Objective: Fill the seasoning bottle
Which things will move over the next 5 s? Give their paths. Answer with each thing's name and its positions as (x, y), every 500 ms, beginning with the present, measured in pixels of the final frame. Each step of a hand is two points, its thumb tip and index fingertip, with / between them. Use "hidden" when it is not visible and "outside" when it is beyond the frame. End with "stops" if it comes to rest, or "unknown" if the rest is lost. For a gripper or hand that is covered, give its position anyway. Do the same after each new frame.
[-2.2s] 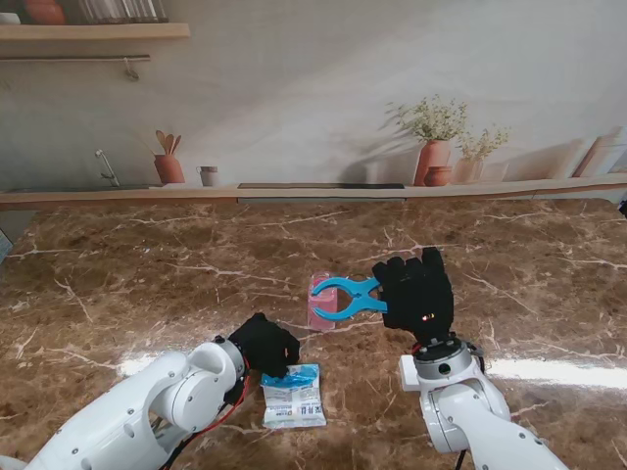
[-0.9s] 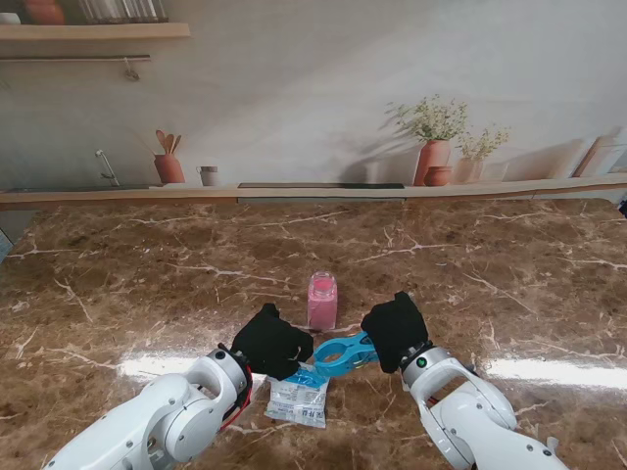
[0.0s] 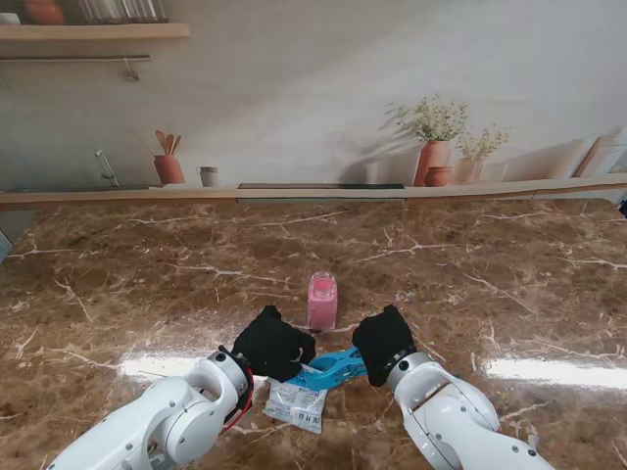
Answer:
blue and white seasoning packet: (297, 398) (296, 397) (288, 393) stops
left hand: (298, 371)/(308, 359) (295, 373)/(305, 362) (289, 368)/(299, 358) (291, 363)/(297, 349) (290, 334)/(288, 310) (295, 315)/(291, 269) (306, 314)/(306, 259) (316, 316)/(321, 263) (322, 316)/(329, 264) (326, 315)/(339, 271) (329, 315)/(337, 273)
right hand: (373, 378)/(355, 337) (366, 380)/(342, 334) (352, 387)/(332, 339) (343, 390)/(330, 336) (348, 379)/(346, 322) (354, 370)/(359, 312) (360, 365)/(367, 308) (368, 359)/(377, 305) (368, 358)/(378, 305) (370, 355)/(381, 304) (374, 353)/(384, 304)

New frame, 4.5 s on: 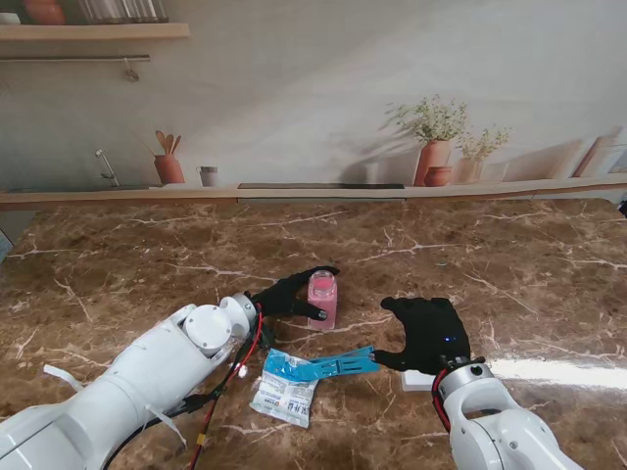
clear bottle of pink seasoning: (322, 301) (322, 298) (310, 290) (292, 280) (285, 280) (283, 284) (283, 286) (283, 287) (283, 288) (302, 291) (310, 292)
white square bottle cap: (417, 372) (417, 372) (417, 372) (417, 372) (417, 372) (417, 372) (418, 368) (419, 358) (420, 336) (385, 300) (361, 286)
left hand: (326, 315)/(339, 271) (329, 315)/(337, 273) (322, 307)/(324, 270) (309, 296)/(302, 259) (302, 296)/(293, 254) (300, 303)/(292, 255) (300, 305)/(293, 257) (300, 307)/(293, 259) (299, 309)/(293, 259) (310, 319)/(310, 269) (317, 324)/(318, 273)
right hand: (370, 355)/(381, 304) (374, 353)/(384, 304) (374, 350)/(385, 303) (380, 350)/(392, 303) (392, 366)/(399, 313) (405, 392)/(406, 329) (407, 388)/(406, 336) (410, 378)/(407, 331) (412, 358)/(409, 309) (375, 324)/(377, 275) (350, 311)/(353, 260)

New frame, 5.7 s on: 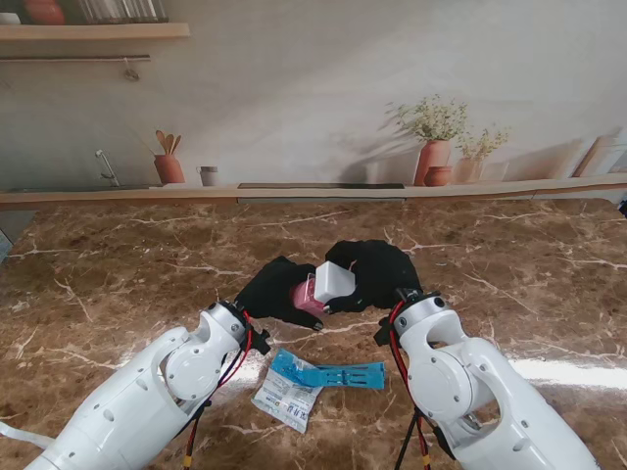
white square bottle cap: (335, 283) (331, 282) (326, 281) (322, 280) (323, 280) (325, 284) stops
right hand: (325, 308)/(326, 258) (318, 307)/(323, 258) (312, 305)/(321, 258) (306, 303)/(318, 258) (302, 294)/(316, 246) (323, 293)/(321, 234) (345, 300)/(315, 257) (318, 299)/(327, 258) (319, 301)/(332, 258) (329, 322)/(320, 253) (322, 310)/(318, 252)

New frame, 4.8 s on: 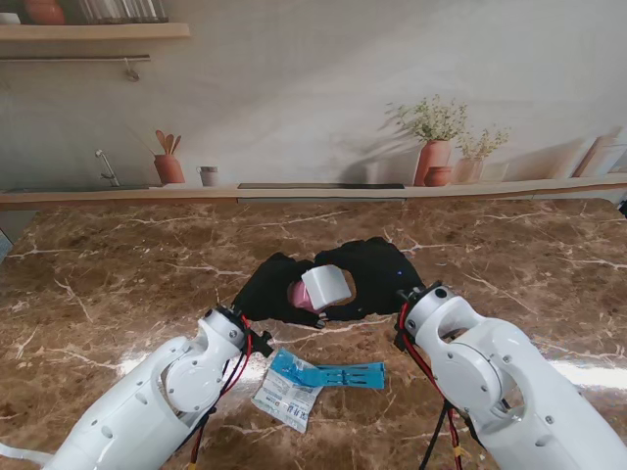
clear bottle of pink seasoning: (312, 293) (312, 293) (312, 294) (313, 296) (313, 295) (312, 295) (312, 295) (311, 295) (311, 292) (287, 293) (266, 291)
white square bottle cap: (326, 286) (326, 286) (327, 287) (327, 290) (326, 289) (327, 289) (325, 288) (319, 289) (318, 283) (294, 272) (270, 269)
left hand: (324, 325)/(319, 268) (324, 325)/(320, 269) (325, 325)/(321, 269) (326, 328)/(322, 271) (325, 327)/(322, 271) (326, 328)/(322, 270) (325, 329)/(320, 271) (323, 331)/(318, 272) (322, 323)/(312, 267) (301, 308)/(288, 259) (281, 299)/(266, 258)
right hand: (320, 314)/(315, 259) (324, 304)/(321, 240) (338, 306)/(314, 247) (322, 298)/(324, 262) (321, 296)/(324, 243) (339, 311)/(309, 255) (320, 311)/(309, 259) (300, 310)/(322, 262) (309, 292)/(323, 249) (328, 287)/(342, 251) (348, 293)/(363, 264)

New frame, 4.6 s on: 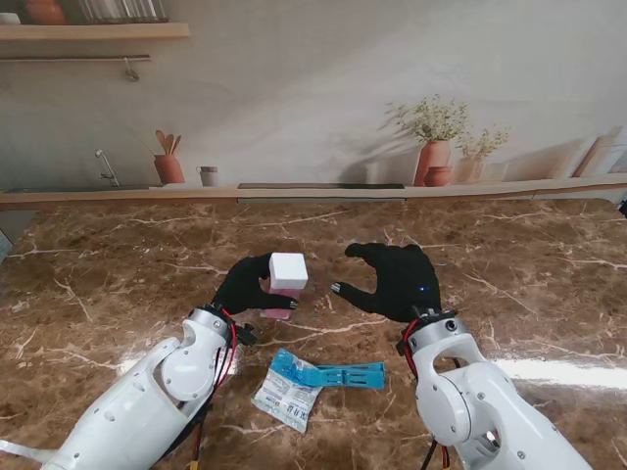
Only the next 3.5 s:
clear bottle of pink seasoning: (282, 294) (263, 290) (268, 288) (264, 291) stops
white square bottle cap: (288, 270) (266, 269) (274, 265) (263, 269) stops
left hand: (297, 305)/(283, 258) (277, 298)/(263, 258) (276, 299)/(266, 258) (266, 304)/(254, 261) (250, 295)/(245, 245) (259, 300)/(255, 241) (281, 322)/(278, 260) (287, 333)/(285, 272)
right hand: (332, 287)/(346, 252) (352, 295)/(366, 266) (354, 296)/(368, 267) (354, 297)/(369, 269) (361, 298)/(375, 267) (365, 301)/(373, 264) (364, 309)/(360, 266) (360, 312)/(355, 271)

